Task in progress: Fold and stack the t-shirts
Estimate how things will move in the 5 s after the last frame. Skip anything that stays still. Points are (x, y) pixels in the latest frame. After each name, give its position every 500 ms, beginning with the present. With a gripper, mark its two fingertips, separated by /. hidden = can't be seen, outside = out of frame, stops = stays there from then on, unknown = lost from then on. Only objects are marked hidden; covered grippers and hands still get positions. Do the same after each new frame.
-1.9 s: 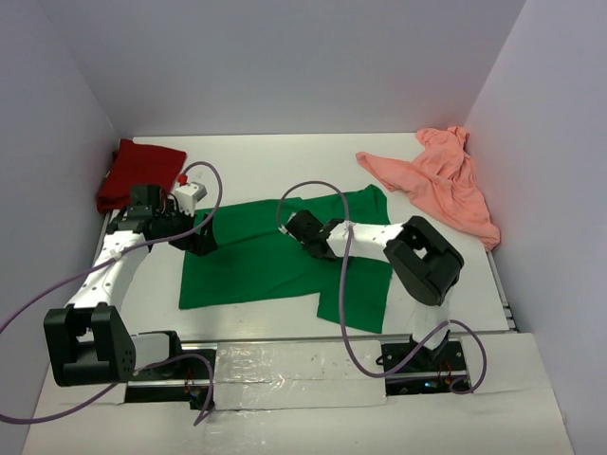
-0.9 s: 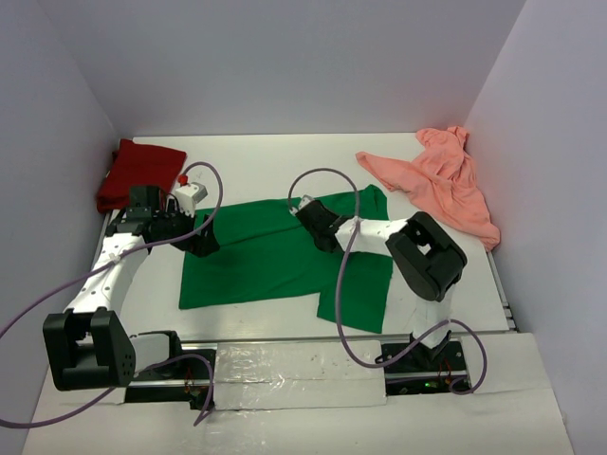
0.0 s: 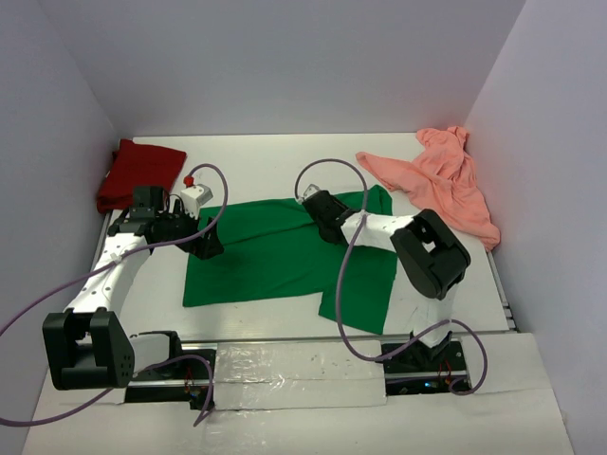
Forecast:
left gripper: (205, 259)/(223, 250) (205, 259)/(223, 250) (205, 259)/(223, 250) (205, 259)/(223, 250) (205, 259)/(223, 250) (205, 260)/(223, 250) (205, 261)/(224, 253) (192, 274)/(209, 269) (168, 305)/(183, 306) (170, 297)/(186, 300) (169, 294)/(186, 297)
right gripper: (325, 240)/(332, 242) (320, 241)/(326, 243) (319, 242)/(326, 244) (318, 245)/(324, 246) (315, 246)/(322, 248) (309, 251)/(317, 254) (300, 251)/(317, 260) (316, 236)/(334, 251) (347, 221)/(360, 239) (349, 222)/(361, 240) (349, 229)/(363, 246)

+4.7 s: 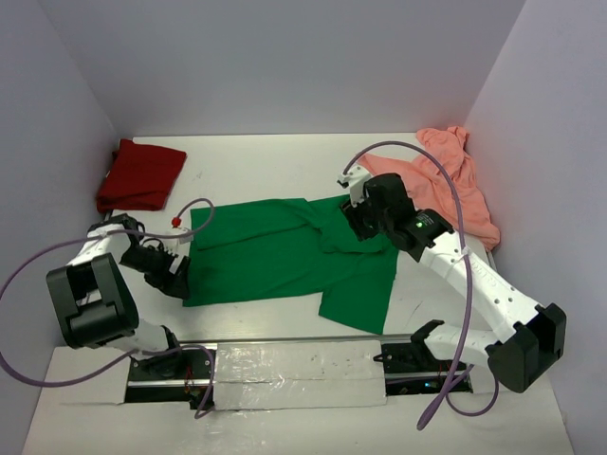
left gripper: (171, 295)/(187, 298) (169, 293)/(186, 296) (167, 292)/(184, 295) (165, 290)/(183, 294) (163, 288)/(182, 292) (161, 287)/(180, 291) (159, 285)/(179, 290) (162, 265)/(179, 265) (179, 243)/(190, 242) (189, 227)/(198, 225) (189, 223)/(197, 219)
right gripper: (349, 223)/(361, 241) (349, 231)/(364, 248) (349, 239)/(366, 256) (349, 248)/(368, 264) (349, 256)/(370, 271) (349, 264)/(372, 279) (349, 273)/(375, 286) (341, 254)/(363, 268) (340, 221)/(351, 234) (347, 230)/(355, 234) (346, 218)/(353, 219)

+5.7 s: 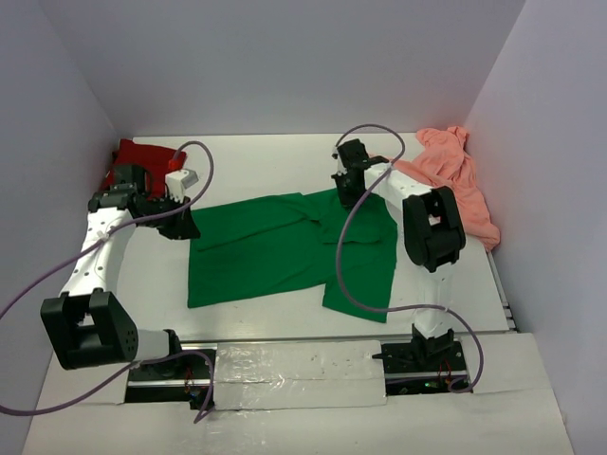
left gripper: (192, 238)/(200, 236) (198, 253)/(206, 255) (198, 255)/(205, 258) (196, 244)/(202, 245) (194, 229)/(201, 230) (195, 236)/(204, 237) (190, 245)/(203, 246) (184, 259)/(198, 262) (178, 273)/(193, 278) (173, 281)/(189, 286) (171, 280)/(187, 284)
right gripper: (344, 205)/(351, 207) (342, 172)/(351, 180) (361, 163)/(369, 174) (381, 151)/(391, 168) (383, 157)/(395, 174) (379, 170)/(390, 184) (372, 190)/(383, 200) (372, 193)/(383, 202) stops

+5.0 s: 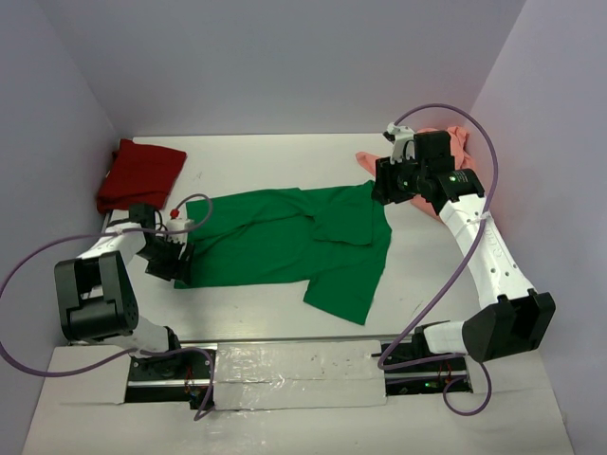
left gripper: (172, 280)/(188, 284) (169, 280)/(184, 283) (171, 282)/(183, 288) (172, 284)/(180, 288) (172, 285)/(175, 287) (172, 285)/(175, 287) (172, 286)/(175, 287) (172, 287)/(176, 288) (175, 284)/(179, 286) (180, 273)/(184, 275) (183, 260)/(187, 262)
right gripper: (373, 196)/(384, 205) (373, 196)/(384, 205) (373, 195)/(385, 203) (375, 195)/(386, 204) (364, 222)/(379, 231) (335, 284)/(361, 290) (314, 317)/(344, 319) (306, 313)/(329, 316) (308, 306)/(317, 308) (314, 281)/(321, 283) (312, 245)/(320, 247)

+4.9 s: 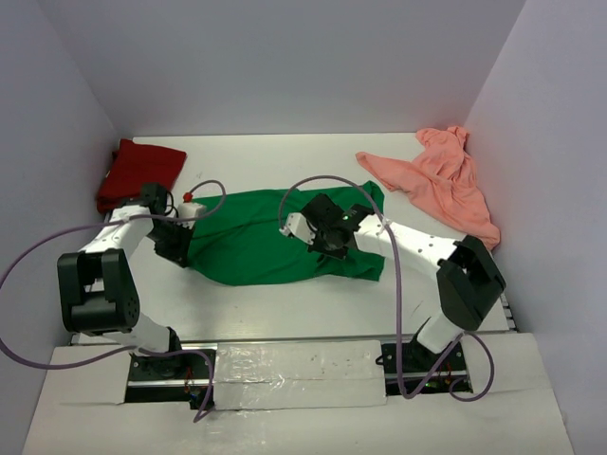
green t-shirt: (289, 235) (287, 226) (287, 222) stops
left gripper: (182, 264)/(186, 266) (186, 239)/(190, 240) (188, 234)/(191, 235) (185, 234)/(189, 235) (174, 228)/(188, 229) (163, 211)/(179, 211) (182, 231)/(199, 224) (187, 239)/(204, 229) stops
right gripper: (312, 250)/(320, 252) (312, 218)/(320, 220) (315, 201)/(321, 203) (314, 193)/(321, 196) (324, 195)/(336, 204) (341, 209)/(355, 225) (328, 203)/(347, 222) (324, 220)/(345, 239) (323, 220)/(346, 238) (325, 215)/(347, 231) (327, 213)/(351, 230)

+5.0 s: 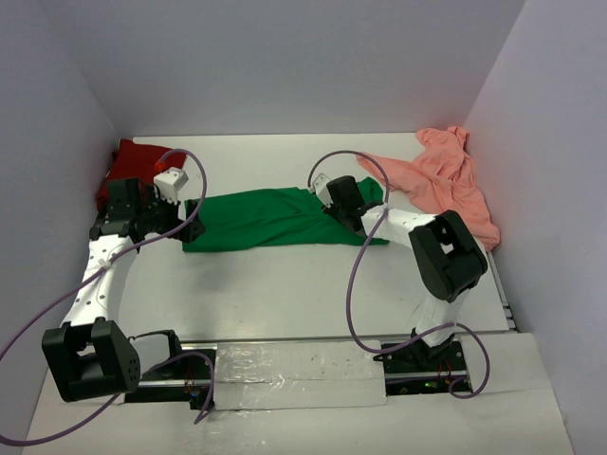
green t-shirt: (288, 217) (288, 217) (288, 217) (288, 217) (288, 217) (288, 217) (288, 217) (288, 217) (305, 229) (305, 237) (304, 240)
left gripper: (188, 243)/(205, 230) (188, 244)/(206, 230) (188, 244)/(206, 230) (188, 245)/(206, 231) (187, 245)/(204, 231) (190, 227)/(201, 220) (193, 225)/(201, 222) (195, 222)/(200, 223) (238, 265)/(243, 267) (310, 296)/(318, 305) (290, 221)/(300, 224)
right gripper: (327, 212)/(351, 229) (329, 216)/(350, 234) (329, 216)/(350, 235) (336, 226)/(347, 236) (348, 211)/(358, 224) (373, 169)/(383, 187) (396, 183)/(404, 202) (410, 189)/(416, 209) (423, 181)/(428, 202) (410, 176)/(414, 194) (379, 195)/(384, 204)

